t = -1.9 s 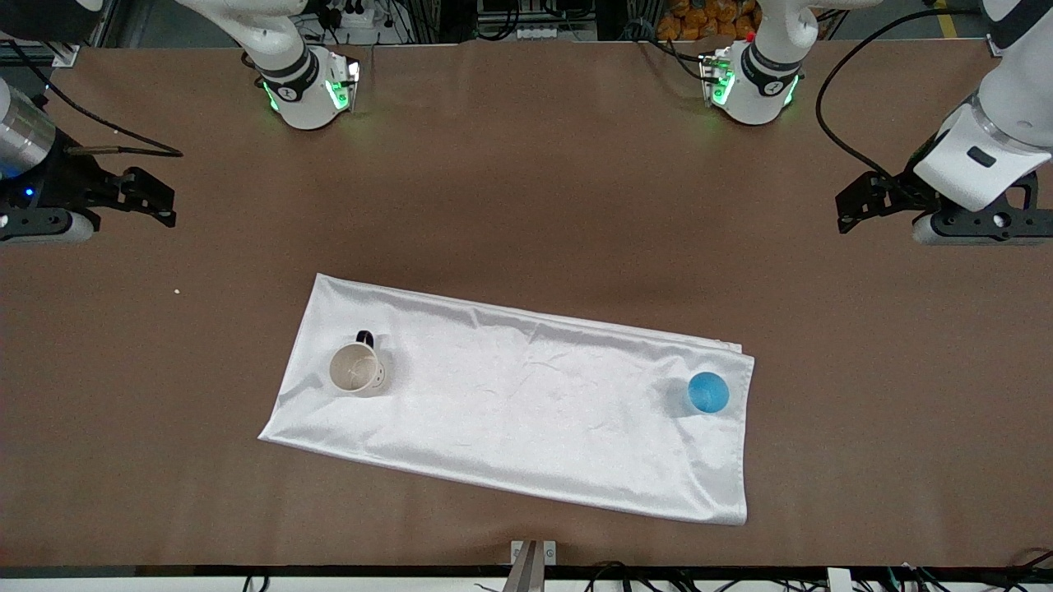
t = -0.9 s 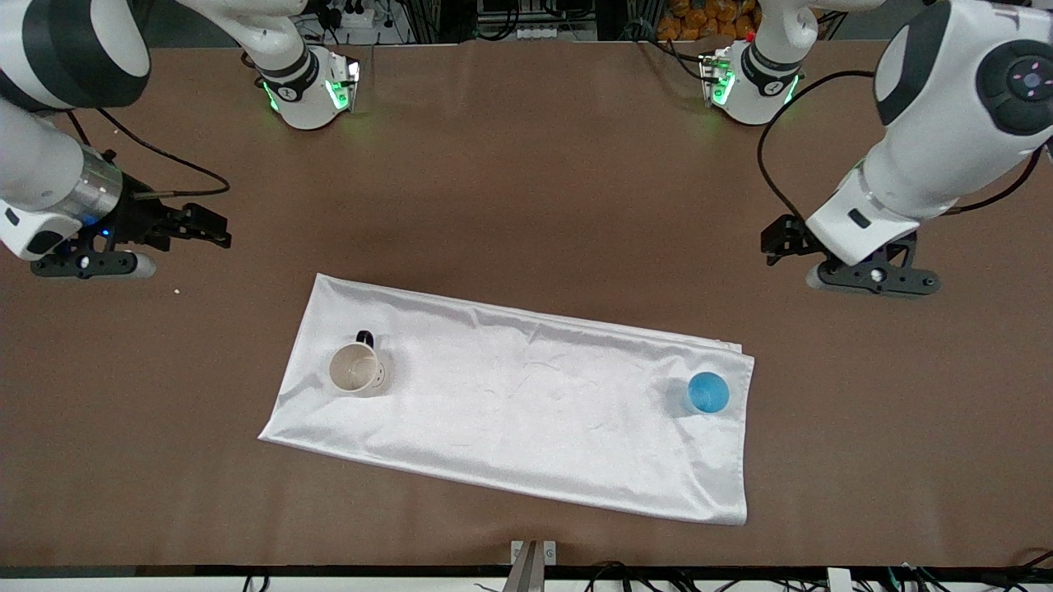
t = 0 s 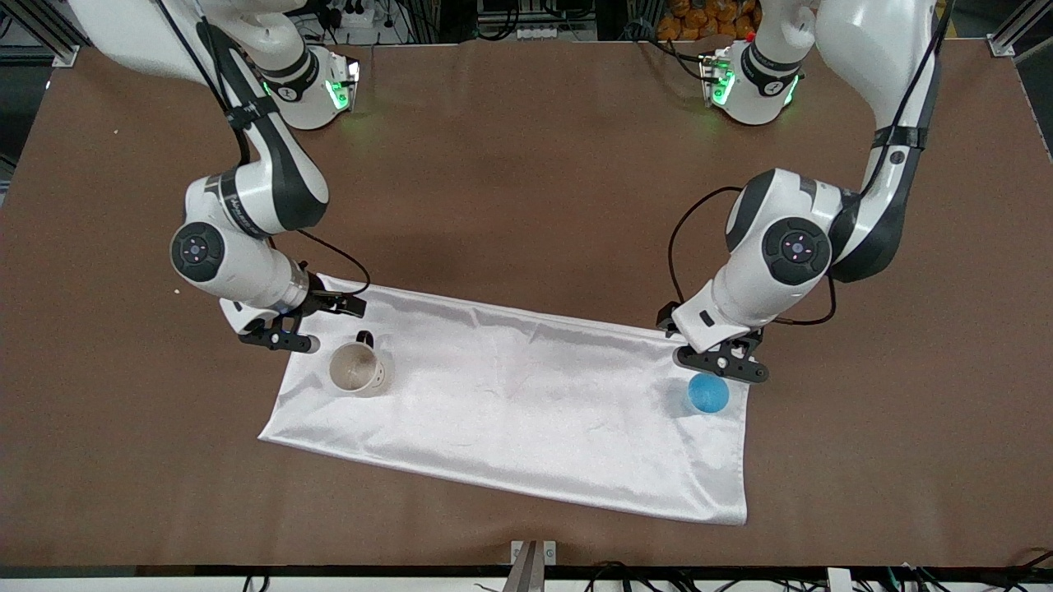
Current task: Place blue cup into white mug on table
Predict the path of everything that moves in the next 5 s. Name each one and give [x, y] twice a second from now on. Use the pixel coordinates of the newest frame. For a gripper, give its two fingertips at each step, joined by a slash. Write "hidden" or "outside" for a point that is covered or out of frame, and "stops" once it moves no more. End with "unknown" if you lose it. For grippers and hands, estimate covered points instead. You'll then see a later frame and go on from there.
white mug with black handle: [357, 367] [357, 367] [357, 367] [357, 370] [349, 381] [363, 377] [414, 346] [482, 302] [520, 269] [530, 255] [533, 250]
blue cup: [708, 393] [708, 393] [708, 393] [708, 393] [711, 393] [711, 393] [711, 393] [713, 394] [734, 388] [739, 356] [726, 312]
robot's left gripper: [669, 334]/[720, 347] [659, 354]/[707, 368] [657, 364]/[703, 379] [658, 368]/[704, 385] [665, 374]/[709, 394] [674, 382]/[701, 394] [686, 388]/[688, 389] [685, 389]/[686, 389] [701, 388]/[703, 389] [714, 344]/[716, 345] [702, 273]/[704, 274]
robot's right gripper: [316, 306]/[359, 312] [337, 320]/[376, 332] [341, 337]/[380, 349] [344, 347]/[383, 358] [361, 358]/[369, 360] [371, 356]/[375, 357] [423, 324]/[427, 325] [495, 275]/[500, 276] [526, 244]/[531, 244] [540, 224]/[544, 224] [539, 222]/[543, 223]

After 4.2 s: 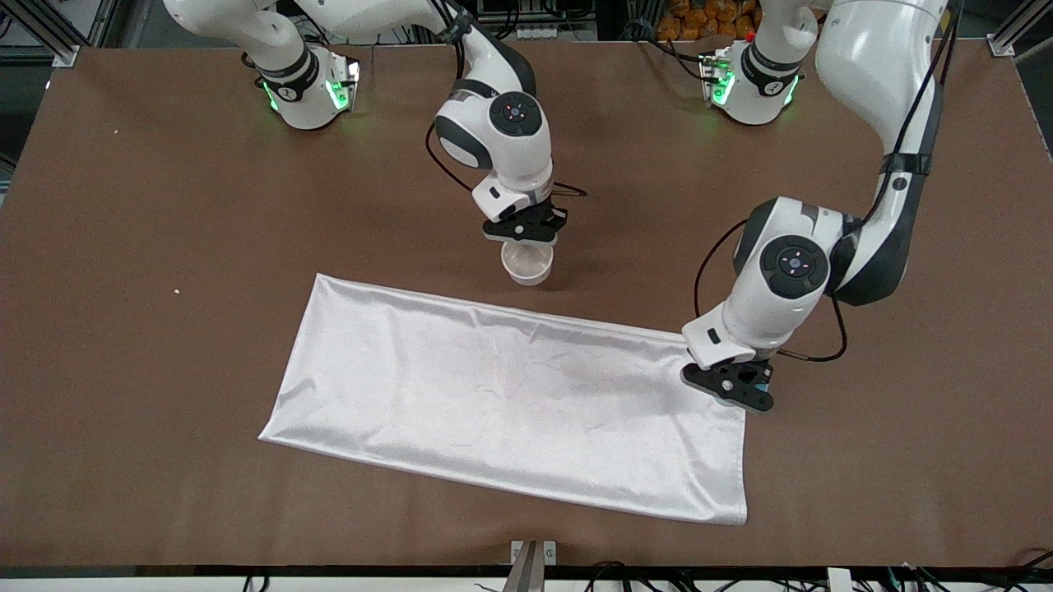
blue cup: [747, 383] [734, 339] [721, 294] [710, 258] [705, 260] [692, 259] [668, 257] [617, 245] [559, 231] [545, 233] [542, 237]
robot's left gripper: [715, 378]/[717, 379] [707, 313]/[710, 314] [699, 255]/[702, 255] [691, 250]/[694, 250] [687, 252]/[689, 252] [676, 249]/[678, 250] [651, 250]/[654, 250] [591, 240]/[593, 240] [531, 227]/[533, 227] [520, 228]/[522, 228] [523, 232]/[525, 233]
robot's right gripper: [532, 235]/[536, 235] [541, 221]/[545, 221] [539, 225]/[543, 226] [536, 224]/[548, 226] [521, 214]/[561, 223] [510, 217]/[553, 227] [420, 295]/[466, 302] [291, 352]/[340, 352] [277, 336]/[325, 332] [226, 293]/[277, 285] [144, 245]/[201, 235]

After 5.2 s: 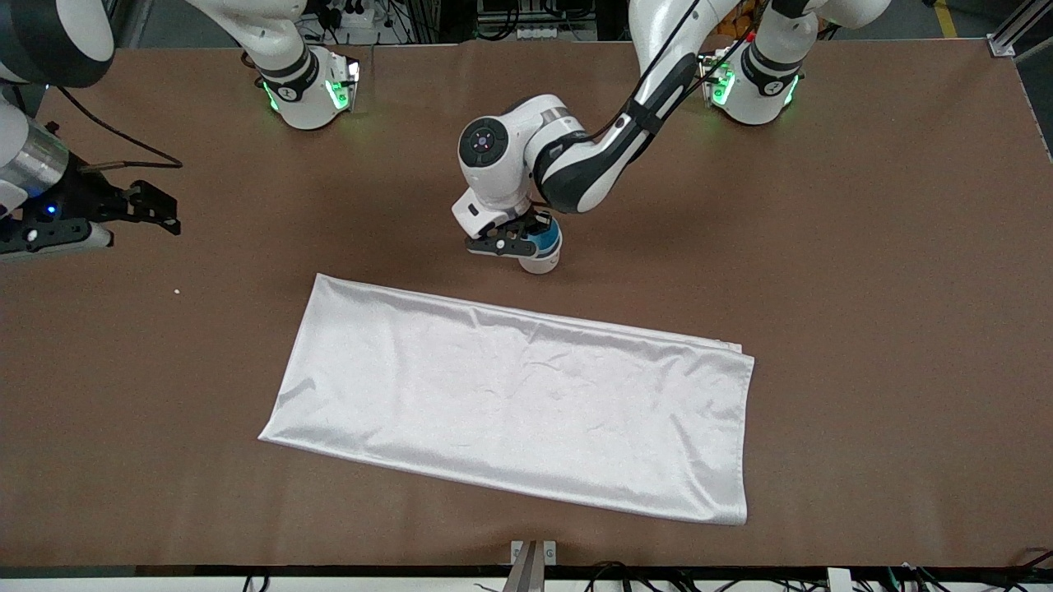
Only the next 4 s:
robot's left gripper: [521, 234]/[523, 235] [507, 235]/[533, 238] [492, 237]/[538, 242] [545, 244]/[601, 242] [649, 234]/[714, 229] [724, 229]/[790, 224] [786, 241]/[853, 236] [816, 241]/[884, 237] [850, 243]/[920, 246]
robot's right gripper: [115, 240]/[176, 229] [65, 231]/[135, 220] [35, 227]/[108, 221] [51, 234]/[121, 227] [17, 229]/[93, 227] [40, 236]/[111, 237] [72, 249]/[140, 248] [66, 240]/[135, 239] [65, 233]/[134, 233]

